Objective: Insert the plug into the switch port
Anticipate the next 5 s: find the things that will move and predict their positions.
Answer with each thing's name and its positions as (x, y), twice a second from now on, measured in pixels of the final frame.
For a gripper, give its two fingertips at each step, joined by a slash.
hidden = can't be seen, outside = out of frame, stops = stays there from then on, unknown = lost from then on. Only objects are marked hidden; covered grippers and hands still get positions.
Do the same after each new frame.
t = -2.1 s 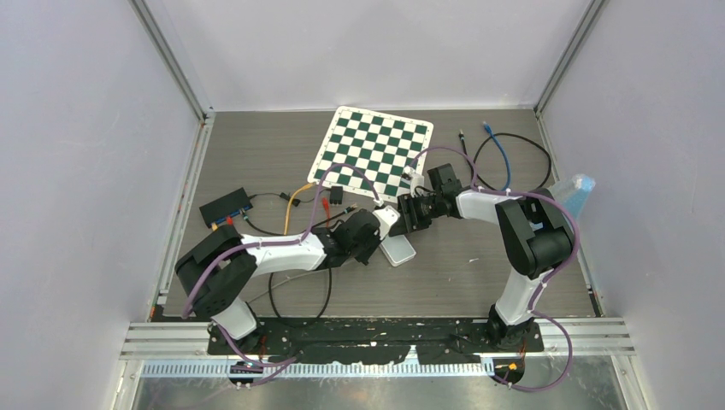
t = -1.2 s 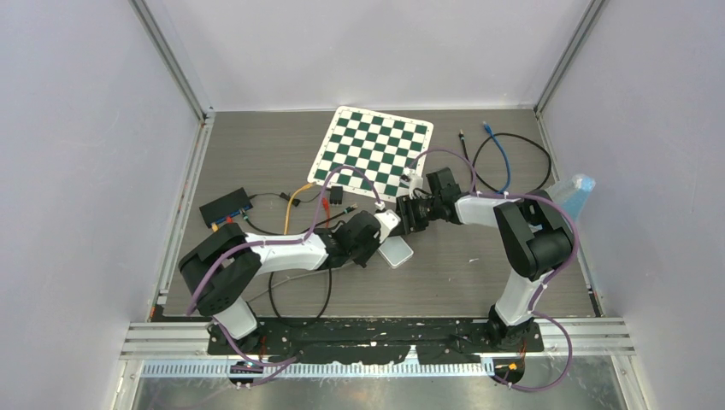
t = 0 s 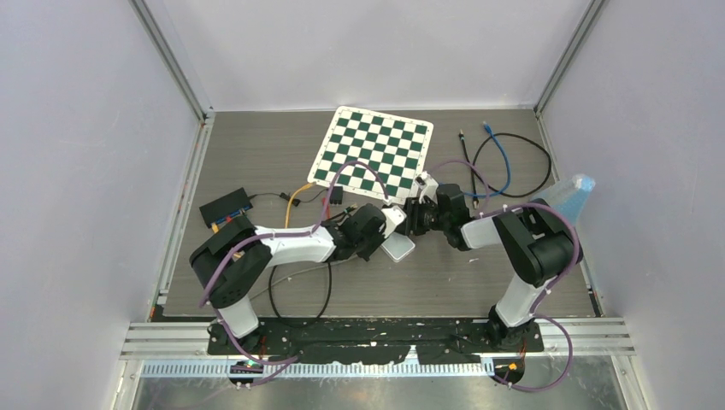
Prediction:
small white network switch: (397, 245) (400, 246) (400, 246) (400, 246) (409, 237) stops
blue ethernet cable: (496, 168) (496, 168) (496, 168) (496, 168) (496, 168) (490, 173) (488, 174) (488, 174) (487, 172) (474, 157) (417, 161)
gray ethernet cable: (312, 270) (313, 267) (312, 264) (312, 264) (314, 256) stops
robot's left gripper: (373, 244)/(374, 245) (376, 241)/(380, 246) (369, 242)/(379, 256) (370, 235)/(377, 245) (385, 230)/(390, 236) (385, 221)/(394, 233) (355, 195)/(379, 222) (331, 195)/(357, 221) (305, 188)/(336, 213) (286, 192)/(318, 215) (270, 182)/(308, 200)
robot's right gripper: (387, 231)/(394, 230) (390, 227)/(401, 228) (404, 226)/(416, 228) (402, 233)/(411, 235) (420, 206)/(432, 206) (463, 170)/(478, 169) (451, 173)/(462, 166) (447, 190)/(455, 179) (450, 193)/(453, 188) (457, 137)/(457, 137) (420, 125)/(421, 125)

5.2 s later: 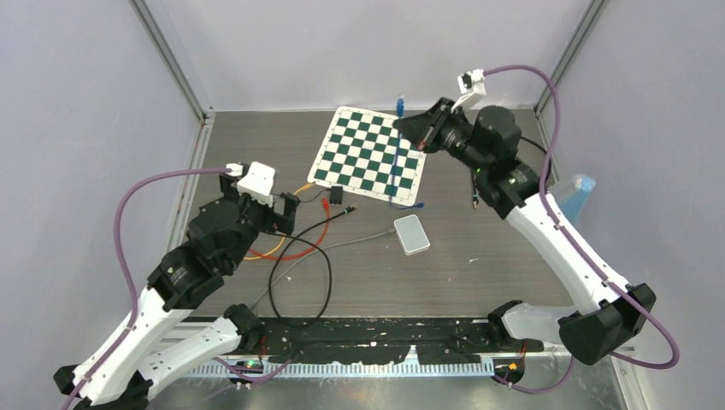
blue ethernet cable: (400, 162) (377, 233) (379, 237) (378, 235) (372, 234) (369, 235) (369, 236) (369, 239) (368, 241) (362, 238) (360, 236)
robot's left gripper: (259, 181)/(299, 197) (302, 201)/(330, 221) (364, 230)/(382, 251) (387, 256)/(389, 258) (373, 255)/(373, 256) (371, 261)/(372, 262) (373, 265)/(373, 266) (372, 266)/(372, 267) (371, 241)/(379, 258) (398, 232)/(404, 247) (405, 236)/(409, 245)
robot's right gripper: (396, 124)/(397, 124) (398, 217)/(399, 218) (405, 229)/(405, 229) (404, 227)/(405, 229) (415, 205)/(428, 208) (404, 226)/(410, 224) (404, 226)/(407, 224) (404, 226)/(406, 225) (407, 239)/(408, 239) (410, 233)/(411, 234) (412, 232)/(412, 233)

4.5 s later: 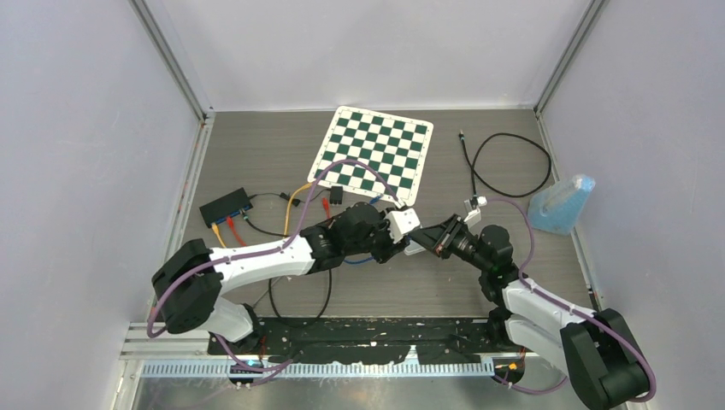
small white network switch: (411, 234) (411, 234) (411, 234) (411, 234) (411, 234) (410, 235) (405, 237) (400, 238) (395, 240) stops
blue ethernet cable: (361, 238) (360, 236) (356, 234) (349, 230) (347, 231) (345, 232) (343, 234) (342, 236) stops
gray ethernet cable: (315, 255) (315, 255) (315, 255) (315, 255) (315, 255) (315, 255) (312, 258) (309, 260) (307, 263) stops
robot's left gripper: (398, 233)/(405, 248) (406, 236)/(410, 245) (407, 240)/(407, 242) (384, 256)/(385, 258) (380, 253)/(381, 254) stops
robot's right gripper: (411, 233)/(411, 234) (412, 232)/(412, 233) (411, 230)/(415, 235) (417, 196)/(430, 198) (411, 213)/(423, 214) (407, 224)/(416, 223) (398, 230)/(406, 228) (394, 230)/(403, 226) (392, 229)/(399, 226) stops

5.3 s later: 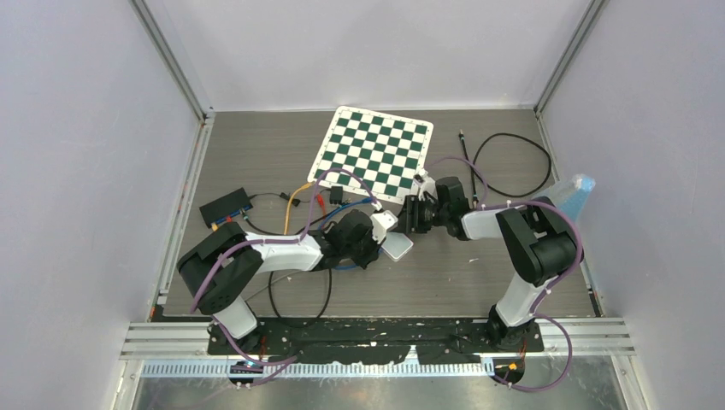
black ethernet cable: (505, 167) (505, 167) (505, 167) (505, 167) (505, 167) (505, 167) (505, 167) (505, 167) (502, 166) (499, 164) (481, 179)
robot's left gripper: (375, 253)/(376, 254) (376, 252)/(377, 254) (377, 253)/(378, 254) (378, 254)/(379, 256) (373, 255)/(375, 257) (362, 233)/(380, 253) (330, 209)/(357, 235) (285, 224)/(315, 250) (266, 217)/(301, 238) (265, 214)/(303, 227) (310, 187)/(340, 196)
robot's right gripper: (388, 231)/(395, 230) (388, 233)/(396, 233) (388, 231)/(395, 232) (389, 230)/(396, 232) (389, 235)/(401, 238) (429, 195)/(444, 199) (468, 182)/(485, 182) (462, 156)/(475, 154) (466, 166)/(474, 164) (476, 146)/(477, 146) (474, 161)/(475, 161)

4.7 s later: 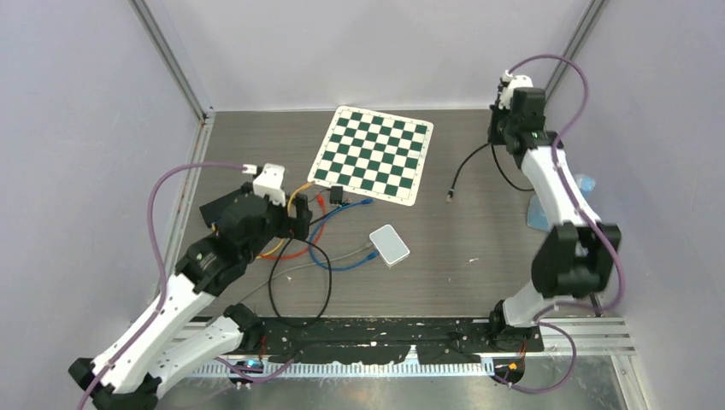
black ethernet cable: (497, 162) (465, 196) (452, 203) (455, 204) (454, 205) (454, 205) (454, 205) (402, 192) (338, 182) (323, 194) (328, 198)
robot's left gripper: (279, 204)/(312, 212) (344, 172)/(368, 180) (404, 169)/(424, 180) (437, 158)/(454, 165) (448, 167)/(457, 170) (452, 168)/(455, 169) (452, 168)/(453, 169) (386, 119)/(388, 120) (251, 103)/(255, 104) (301, 202)/(303, 203) (341, 243)/(343, 244)
robot's right gripper: (490, 132)/(491, 132) (456, 189)/(457, 189) (441, 201)/(441, 201) (442, 207)/(443, 207) (439, 210)/(440, 210) (438, 209)/(439, 209) (433, 210)/(445, 208) (458, 182)/(477, 181) (450, 185)/(469, 186) (431, 206)/(449, 205) (403, 239)/(417, 236)

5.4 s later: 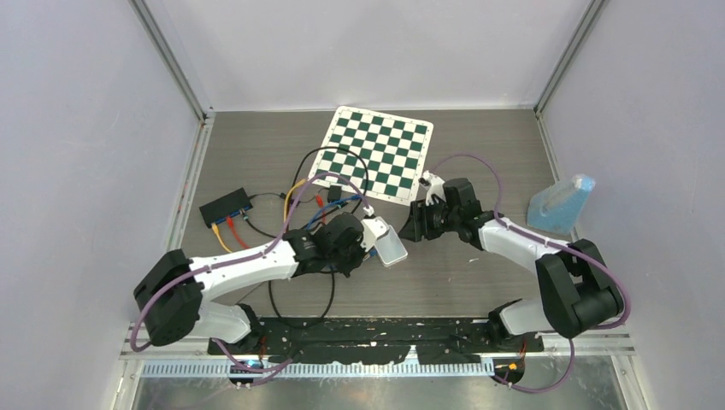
robot's right gripper: (400, 235)/(411, 232) (398, 241)/(408, 239) (394, 240)/(404, 238) (391, 235)/(400, 232) (389, 240)/(397, 237) (388, 241)/(396, 237) (388, 242)/(395, 238) (387, 241)/(396, 237) (388, 241)/(396, 237) (384, 244)/(391, 240) (383, 244)/(391, 240)

